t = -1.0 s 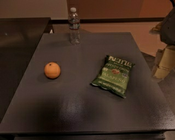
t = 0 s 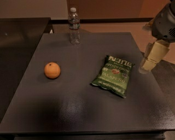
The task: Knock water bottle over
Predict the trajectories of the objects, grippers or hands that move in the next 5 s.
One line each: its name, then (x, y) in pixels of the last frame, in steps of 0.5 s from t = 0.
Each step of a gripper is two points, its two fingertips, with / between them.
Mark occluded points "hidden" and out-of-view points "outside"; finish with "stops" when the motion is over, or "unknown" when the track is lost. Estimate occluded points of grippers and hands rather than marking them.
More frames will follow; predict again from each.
robot gripper: (142, 71)/(144, 29) (127, 61)/(134, 24) (113, 52)/(122, 20) (105, 48)/(116, 19) (96, 44)/(110, 18) (90, 41)/(105, 17) (86, 38)/(100, 16) (81, 35)/(93, 15) (74, 32)/(86, 13) (68, 31)/(81, 13) (66, 30)/(77, 14)

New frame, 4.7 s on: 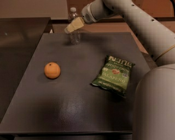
clear plastic water bottle: (74, 27) (75, 27) (75, 26) (76, 25) (77, 22) (83, 25) (89, 29) (92, 35) (92, 39) (91, 42) (90, 45)
robot gripper: (66, 31)/(79, 13) (66, 29)/(76, 15) (67, 26)/(74, 17) (69, 22)/(72, 18) (71, 19)/(73, 16) (76, 25)/(78, 21) (82, 30)/(84, 25) (86, 37)/(87, 32) (87, 43)/(87, 37) (87, 47)/(87, 40) (87, 50)/(86, 44)

